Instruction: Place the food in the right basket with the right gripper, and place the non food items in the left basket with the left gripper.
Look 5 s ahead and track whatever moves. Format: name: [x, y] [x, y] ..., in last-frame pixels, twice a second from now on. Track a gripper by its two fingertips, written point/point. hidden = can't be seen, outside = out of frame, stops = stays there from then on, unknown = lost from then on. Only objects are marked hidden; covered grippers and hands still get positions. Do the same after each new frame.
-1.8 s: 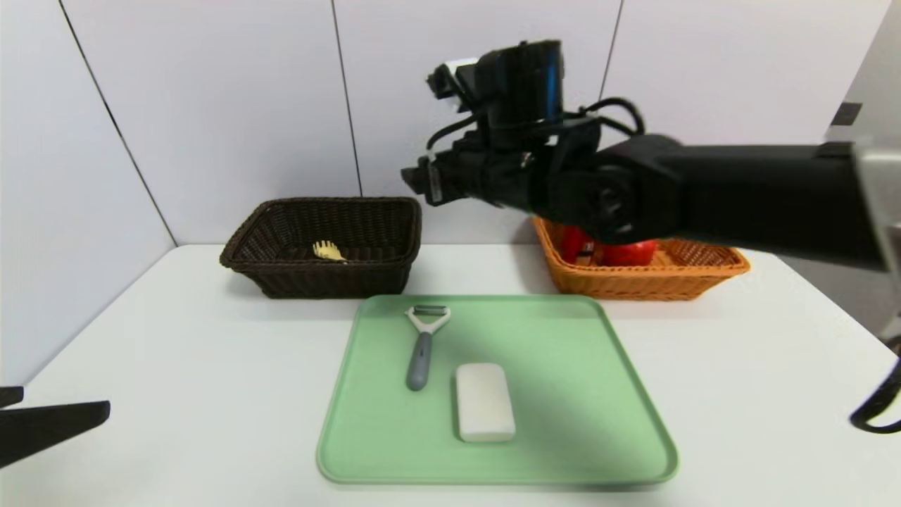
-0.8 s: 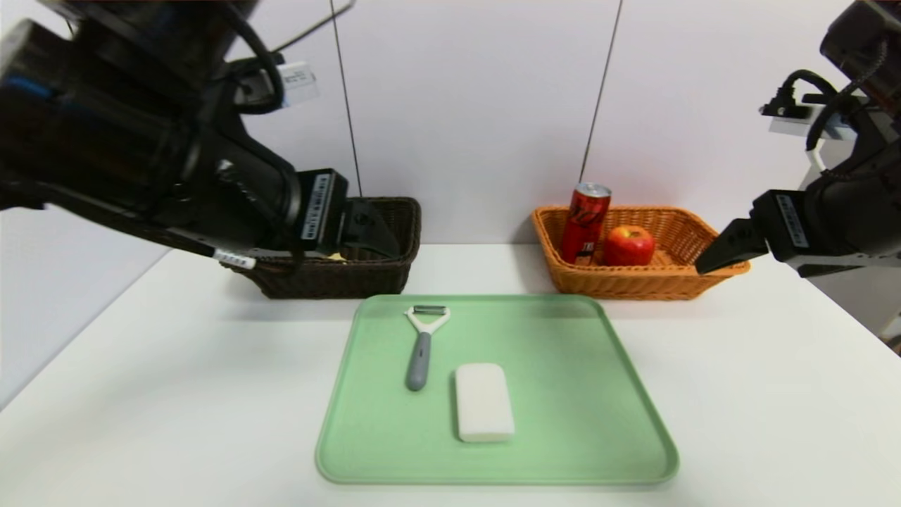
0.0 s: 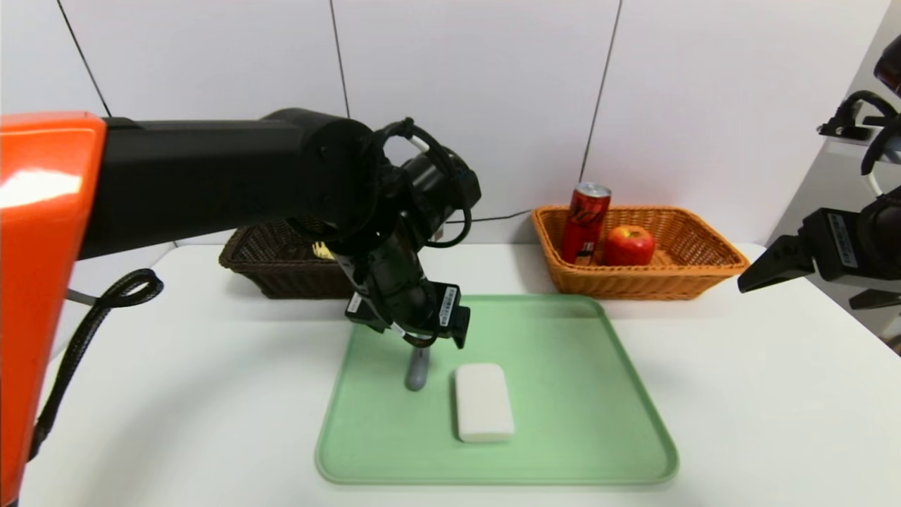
peeler with grey handle: [424, 345] [424, 345] [424, 345] [424, 345] [424, 345] [424, 346] [424, 350] [448, 312] [443, 205] [374, 154] [322, 187]
robot's left gripper: [384, 324]/[456, 339] [382, 337]/[449, 353] [383, 338]/[449, 356] [383, 340]/[446, 357] [387, 341]/[450, 357] [397, 345]/[438, 355] [412, 350]/[421, 352] [439, 337]/[449, 338] [451, 197]/[461, 194] [364, 173]/[373, 170] [314, 196]/[322, 192]
robot's right gripper: [743, 276]/[845, 291] [714, 245]/[802, 251] [702, 243]/[786, 246] [700, 245]/[784, 249] [698, 247]/[782, 251] [694, 248]/[778, 251] [688, 250]/[771, 252] stops

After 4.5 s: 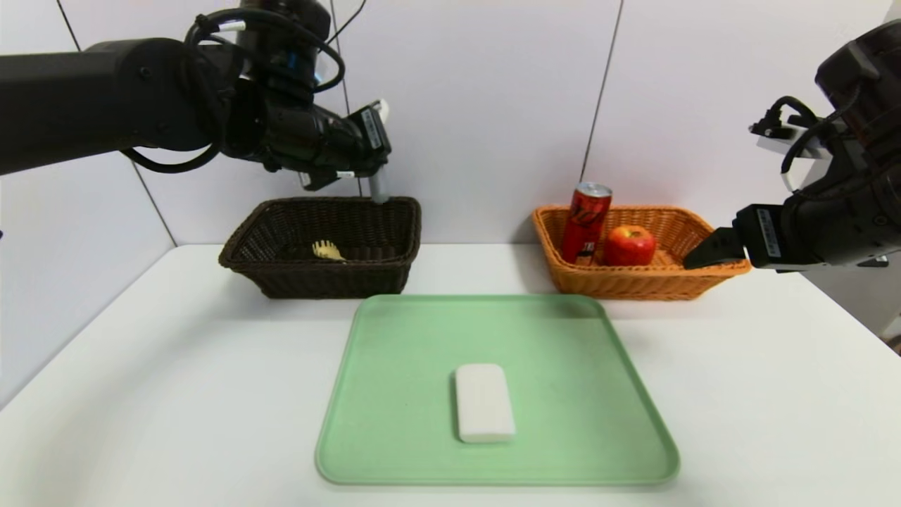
peeler with grey handle: [377, 152] [323, 186] [311, 208] [307, 227] [311, 233] [309, 240] [304, 245] [304, 246] hidden hidden hidden
robot's left gripper: [370, 167]/[378, 163] [315, 195]/[323, 191] [308, 219]/[315, 215] [305, 236]/[312, 232] [309, 239]/[315, 236] [301, 242]/[321, 232] [289, 217]/[329, 197] [322, 231]/[393, 217] [406, 289]/[493, 282] [435, 338]/[519, 344] [435, 361]/[514, 372]
robot's right gripper: [689, 255]/[772, 257] [688, 255]/[771, 256] [688, 251]/[772, 252] [688, 251]/[772, 252] [688, 251]/[772, 252] [688, 251]/[772, 252] [689, 251]/[773, 252] [689, 255]/[775, 258] [696, 262]/[783, 266] [700, 279]/[789, 285] [701, 292]/[790, 298]

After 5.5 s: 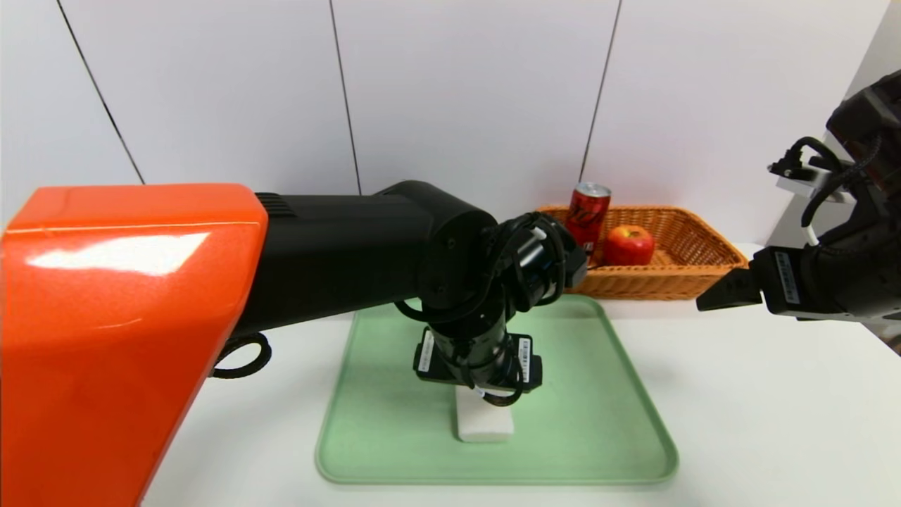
white soap bar: [484, 401] [484, 401] [484, 401] [480, 401] [478, 389] [465, 311] [394, 201] [362, 197] [353, 218] [360, 235] [359, 240]
robot's left gripper: [440, 368]/[518, 379] [442, 376]/[517, 386] [441, 378]/[514, 387] [454, 383]/[496, 388] [459, 369]/[502, 374] [452, 294]/[497, 294] [375, 184]/[413, 180] [348, 189]/[379, 184] [343, 209]/[372, 204] [346, 228]/[373, 224] [345, 232]/[373, 229]

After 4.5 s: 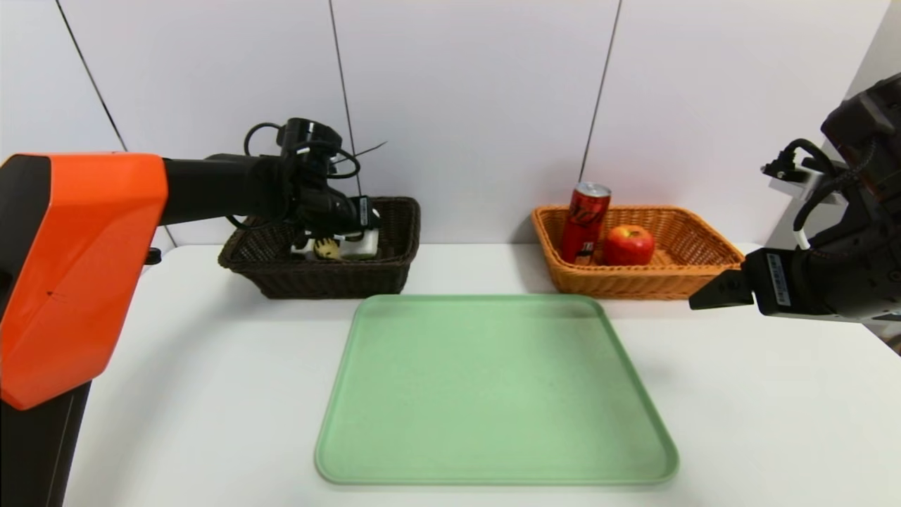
robot's left gripper: [346, 227]/[374, 223] [345, 232]/[372, 229] [347, 233]/[374, 229] [342, 236]/[377, 233] [330, 215]/[376, 210] [245, 165]/[315, 166] [105, 185]/[202, 198] outside outside outside outside
robot's right gripper: [692, 295]/[780, 300] [693, 295]/[781, 301] [694, 295]/[781, 301] [695, 299]/[783, 304] [696, 300]/[784, 306] [680, 227]/[761, 231] [678, 206]/[757, 177] [765, 233]/[865, 210] outside outside outside

